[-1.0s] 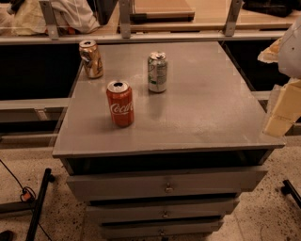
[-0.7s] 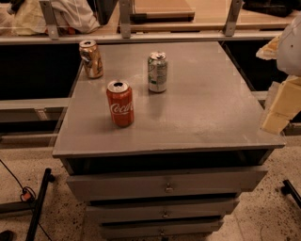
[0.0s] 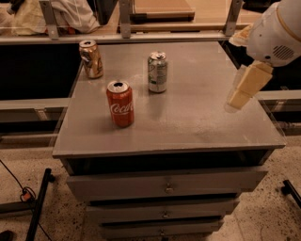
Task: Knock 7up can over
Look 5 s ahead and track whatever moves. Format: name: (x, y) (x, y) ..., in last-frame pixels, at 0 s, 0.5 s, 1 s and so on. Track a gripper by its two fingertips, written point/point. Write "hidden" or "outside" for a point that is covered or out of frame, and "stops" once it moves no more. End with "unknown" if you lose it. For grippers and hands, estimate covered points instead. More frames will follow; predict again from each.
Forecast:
green and silver 7up can: (158, 72) (158, 72) (158, 72) (158, 72) (158, 72) (158, 71) (161, 68) (166, 65) (173, 62) (187, 73) (207, 82)
robot gripper: (229, 110)/(230, 41) (208, 103)/(213, 44) (186, 96)/(195, 46) (169, 90)/(180, 50) (160, 83)/(168, 56) (154, 78)/(161, 61) (157, 75)/(161, 62) (162, 72)/(164, 62) (170, 71)/(169, 58) (187, 84)/(185, 70) (207, 92)/(204, 78)

